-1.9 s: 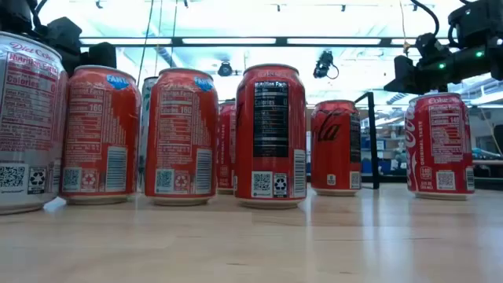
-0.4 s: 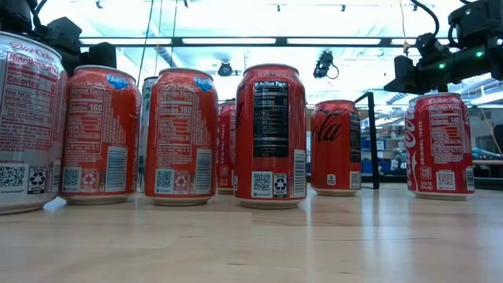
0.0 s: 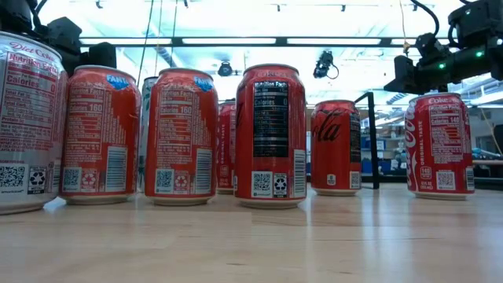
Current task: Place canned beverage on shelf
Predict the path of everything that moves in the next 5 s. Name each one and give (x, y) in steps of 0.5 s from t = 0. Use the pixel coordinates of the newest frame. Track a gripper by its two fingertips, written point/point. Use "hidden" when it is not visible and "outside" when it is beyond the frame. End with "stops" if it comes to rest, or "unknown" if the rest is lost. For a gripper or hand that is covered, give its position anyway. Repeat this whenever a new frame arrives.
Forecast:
robot's left gripper: (112, 77)/(114, 77) (113, 74)/(115, 73) (134, 45)/(134, 42) (125, 4)/(123, 0) outside (142, 28)/(141, 23) (145, 30)/(143, 18) stops
robot's right gripper: (384, 88)/(387, 89) (384, 88)/(387, 89) (384, 86)/(386, 88) (375, 68)/(377, 71) (361, 48)/(361, 53) (342, 44)/(343, 48) (358, 48)/(358, 52) (386, 64)/(375, 72) (428, 95)/(410, 103) (428, 72)/(412, 88) (435, 92)/(411, 102)

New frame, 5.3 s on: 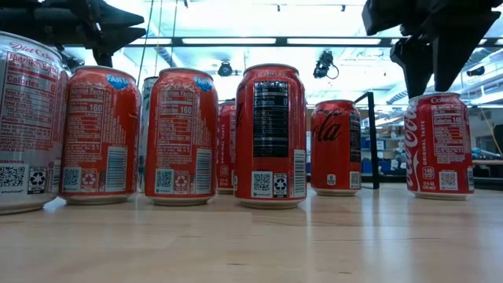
red Coca-Cola Original can: (439, 146) (442, 145) (397, 117) (352, 89) (317, 71) (321, 90) (319, 91) (318, 91) (316, 91) stops
robot's right gripper: (440, 93)/(415, 104) (456, 151)/(430, 157) (429, 127)/(414, 138) (361, 59)/(357, 70) (315, 79)/(314, 86) (318, 96)/(323, 103) (316, 95)/(319, 104) (320, 82)/(325, 91) (327, 49)/(330, 67) (357, 55)/(352, 69) (318, 71)/(322, 74)

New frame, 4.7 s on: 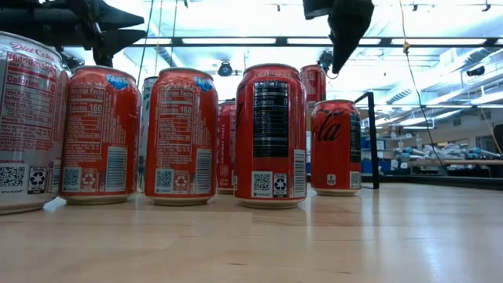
red Coke Zero can with black lettering: (336, 148) (336, 148) (336, 148) (336, 148) (336, 148) (336, 148) (336, 148) (336, 148) (338, 147) (341, 146) (332, 130)
robot's right gripper: (336, 71)/(335, 73) (309, 77)/(316, 80) (309, 93)/(317, 92) (321, 89)/(330, 86) (320, 72)/(326, 79) (327, 57)/(315, 70) (342, 77)/(316, 91) (346, 101)/(316, 108) (357, 122)/(324, 127) (358, 145)/(332, 149) (343, 130)/(326, 137)

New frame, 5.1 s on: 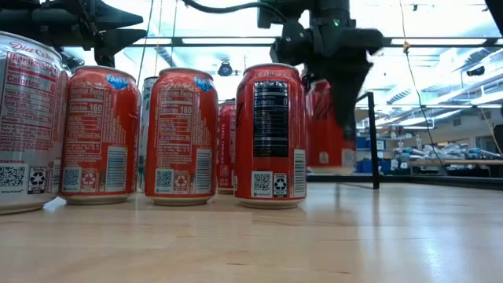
red Coke Zero can with black lettering: (330, 127) (296, 63) (279, 62) (280, 76) (283, 81) (282, 85) (280, 86) (278, 86) stops
robot's right gripper: (341, 122)/(325, 129) (295, 62)/(296, 75) (270, 53)/(280, 64) (269, 74)/(279, 82) (277, 79)/(287, 85) (278, 83)/(289, 89) (275, 85)/(286, 89) (272, 78)/(283, 84) (272, 61)/(284, 68) (250, 48)/(261, 53) (257, 68)/(268, 65)

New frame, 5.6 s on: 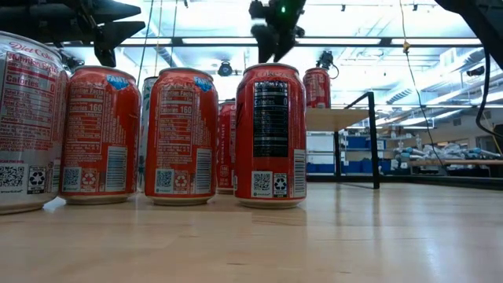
robot's right gripper: (260, 66)/(274, 62) (274, 64)/(278, 57) (274, 65)/(282, 58) (276, 68)/(288, 62) (279, 65)/(288, 58) (296, 64)/(298, 54) (298, 59)/(300, 47) (300, 55)/(303, 43) (319, 64)/(324, 53) (325, 87)/(329, 73) (320, 88)/(324, 74)

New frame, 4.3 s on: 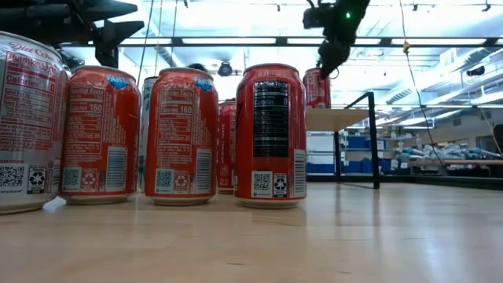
robot's right gripper: (321, 78)/(326, 65) (319, 90)/(324, 76) (315, 78)/(319, 65) (301, 71)/(310, 59) (309, 78)/(317, 66) (315, 81)/(321, 68) (307, 80)/(315, 71) (314, 83)/(319, 74) (294, 69)/(301, 61) (271, 70)/(277, 57) (276, 84)/(280, 67)

